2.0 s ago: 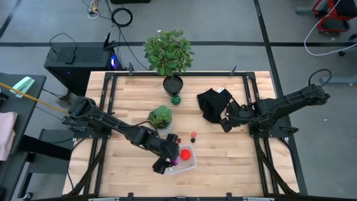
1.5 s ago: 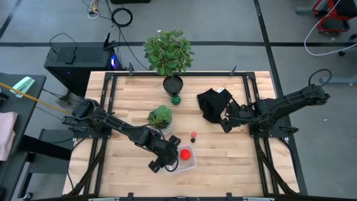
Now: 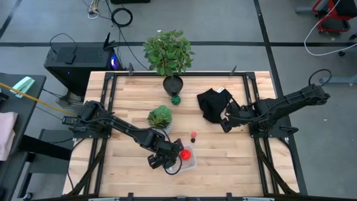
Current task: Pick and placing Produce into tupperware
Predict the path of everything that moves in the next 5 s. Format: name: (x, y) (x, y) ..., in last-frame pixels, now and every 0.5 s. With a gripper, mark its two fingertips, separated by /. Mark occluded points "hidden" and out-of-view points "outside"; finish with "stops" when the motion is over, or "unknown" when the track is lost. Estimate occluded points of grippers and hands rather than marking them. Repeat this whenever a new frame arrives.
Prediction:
robot's left gripper: (177, 156)/(169, 161) (178, 152)/(170, 157) (189, 122)/(187, 132) (165, 102)/(170, 113) (142, 84)/(150, 90) (139, 84)/(146, 87) (141, 94)/(142, 97) (142, 87)/(143, 91) stops
robot's right gripper: (220, 123)/(228, 117) (221, 124)/(228, 119) (219, 125)/(226, 119) (220, 125)/(226, 118) (216, 124)/(221, 116) (215, 122)/(220, 113) (209, 117)/(215, 111) (193, 106)/(200, 105) (183, 104)/(191, 101) (182, 100)/(190, 99) (179, 103)/(189, 102)

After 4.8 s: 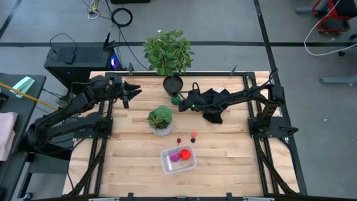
robot's right gripper: (180, 103)/(189, 102) (177, 102)/(187, 101) (173, 103)/(184, 102) (172, 101)/(182, 100) (171, 101)/(182, 100) (172, 100)/(182, 100) (165, 102)/(176, 101) (167, 103)/(175, 102) (167, 104)/(175, 103) (175, 103)/(183, 101) (185, 104)/(194, 101)

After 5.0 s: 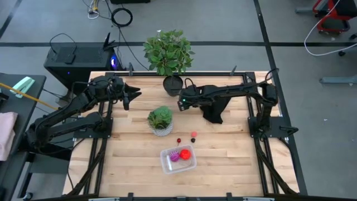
green toy watermelon: hidden hidden (196, 121) (194, 143) (184, 159) (173, 156) (168, 154) (169, 157) (170, 161) (171, 164) (171, 165)
robot's right gripper: (185, 104)/(194, 101) (191, 109)/(200, 106) (196, 127)/(200, 125) (201, 156)/(201, 149) (189, 168)/(187, 157) (174, 164)/(173, 154) (172, 159)/(170, 147) (175, 165)/(172, 154) (175, 166)/(172, 155) (178, 171)/(174, 160) (177, 171)/(173, 160)

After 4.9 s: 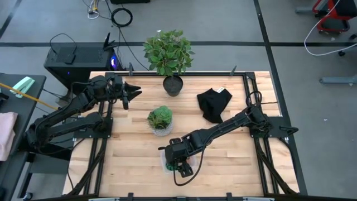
robot's right gripper: (177, 171)/(173, 160) (177, 171)/(173, 160) (176, 170)/(173, 159) (178, 169)/(175, 158) (177, 171)/(173, 158) (185, 152)/(184, 139) (199, 134)/(206, 128) (191, 130)/(200, 132) (191, 132)/(200, 134) (190, 131)/(199, 134) (189, 133)/(197, 135)

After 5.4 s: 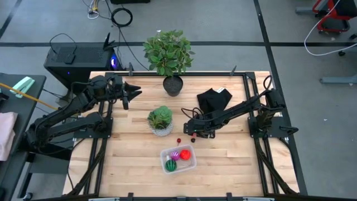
robot's right gripper: (188, 134)/(196, 136) (189, 134)/(195, 135) (187, 134)/(193, 135) (187, 135)/(192, 136) (187, 135)/(191, 135) (186, 135)/(190, 135) (183, 131)/(187, 130) (184, 158)/(188, 156) (188, 165)/(191, 162) (187, 168)/(191, 164) (186, 168)/(191, 163)

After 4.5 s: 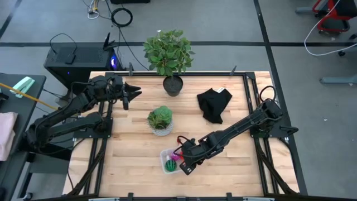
robot's right gripper: (187, 168)/(191, 164) (186, 168)/(191, 163) (187, 145)/(194, 142) (190, 136)/(197, 134) (190, 141)/(198, 141) (190, 140)/(198, 140) (190, 141)/(197, 140) (189, 142)/(196, 141) (190, 142)/(195, 141) (187, 140)/(191, 140) (182, 130)/(186, 130)

